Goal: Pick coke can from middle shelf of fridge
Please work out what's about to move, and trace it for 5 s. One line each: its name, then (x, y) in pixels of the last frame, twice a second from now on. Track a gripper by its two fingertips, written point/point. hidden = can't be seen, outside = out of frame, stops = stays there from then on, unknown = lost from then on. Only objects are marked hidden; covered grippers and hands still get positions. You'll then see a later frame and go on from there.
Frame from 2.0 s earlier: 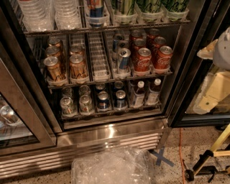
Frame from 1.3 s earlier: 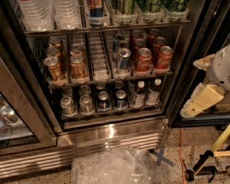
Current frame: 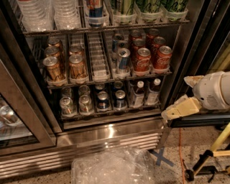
robot gripper: (163, 116)/(185, 79) (160, 102)/(189, 73) (162, 88)/(197, 64) (161, 86)/(193, 65) (158, 79)/(178, 67) (155, 75)/(168, 67) (151, 73)/(170, 64) (150, 71)/(171, 62) (151, 67)/(173, 59) (152, 64)/(174, 56) (153, 63)/(175, 56)

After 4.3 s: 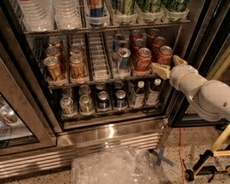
robot gripper: (152, 65)/(174, 57) (153, 63)/(175, 56) (154, 63)/(175, 56) (154, 62)/(176, 56) (154, 61)/(174, 54) (153, 60)/(173, 53) (152, 59)/(172, 53) (153, 59)/(170, 55) (154, 58)/(171, 54) (154, 56)/(172, 52) (155, 55)/(172, 50)

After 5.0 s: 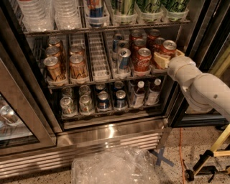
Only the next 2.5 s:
red coke can: (165, 55) (161, 58) (157, 62) (153, 65) (149, 67) (147, 68)
robot gripper: (155, 55)/(172, 50) (150, 59)/(169, 53) (146, 64)/(165, 56) (142, 67)/(161, 59) (138, 69)/(158, 60) (136, 71)/(156, 61)

